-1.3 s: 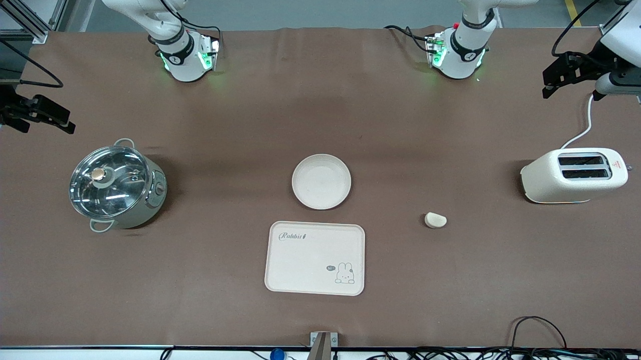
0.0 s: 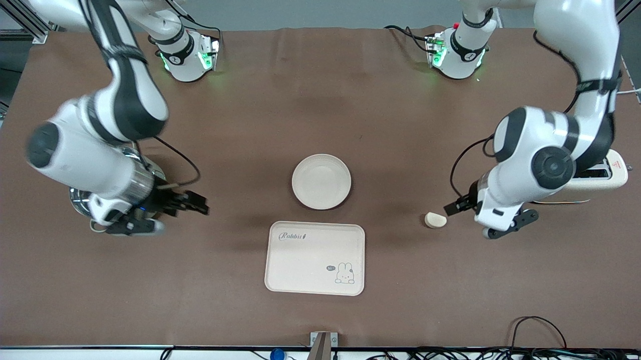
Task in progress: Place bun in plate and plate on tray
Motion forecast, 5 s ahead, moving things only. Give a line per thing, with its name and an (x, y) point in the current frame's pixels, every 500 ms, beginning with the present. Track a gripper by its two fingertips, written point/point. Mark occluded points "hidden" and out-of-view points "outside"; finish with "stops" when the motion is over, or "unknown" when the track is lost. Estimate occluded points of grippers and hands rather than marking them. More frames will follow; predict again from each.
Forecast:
small white bun: (435, 220) (435, 220) (435, 220) (408, 213) (362, 200) (330, 189) (329, 189) (329, 193) (332, 202) (332, 228) (317, 262)
round cream plate: (322, 181) (322, 181) (322, 181) (322, 181) (322, 181) (322, 181) (321, 181) (321, 185) (325, 193) (326, 217) (315, 249)
robot's left gripper: (451, 209)/(479, 196) (433, 234)/(452, 217) (427, 233)/(443, 218) (422, 226)/(427, 221) (353, 204)/(357, 199) (325, 195)/(335, 185) (330, 211)/(348, 193) (417, 219)/(446, 200) (516, 169)/(557, 158) (571, 111)/(618, 106) (562, 106)/(608, 102)
robot's right gripper: (176, 213)/(205, 211) (233, 236)/(257, 238) (268, 216)/(293, 214) (279, 198)/(303, 193) (283, 194)/(306, 188) (287, 191)/(305, 186) (291, 192)/(300, 189) (293, 193)/(294, 193) (297, 198)/(298, 197) (302, 218)/(303, 218) (285, 248)/(286, 248)

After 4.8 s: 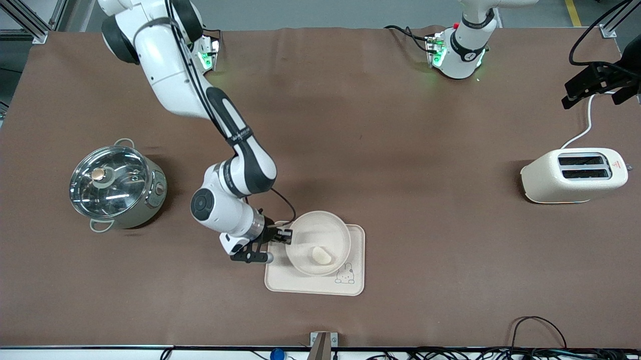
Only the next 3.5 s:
small white bun: (322, 256) (311, 273) (310, 272) (304, 272) stops
round cream plate: (317, 243) (310, 260) (308, 260) (302, 259) stops
robot's left gripper: (566, 105)/(612, 101) (562, 106)/(608, 102) (563, 106)/(609, 102) (565, 106)/(611, 102) (566, 106)/(612, 101) (560, 105)/(607, 101) (549, 103)/(596, 102) (532, 102)/(577, 103)
robot's right gripper: (289, 241)/(290, 241) (283, 253)/(284, 254) (274, 252)/(285, 255) (264, 251)/(286, 258) (257, 234)/(280, 239) (156, 204)/(184, 211) (47, 176)/(83, 182) (33, 158)/(70, 165)

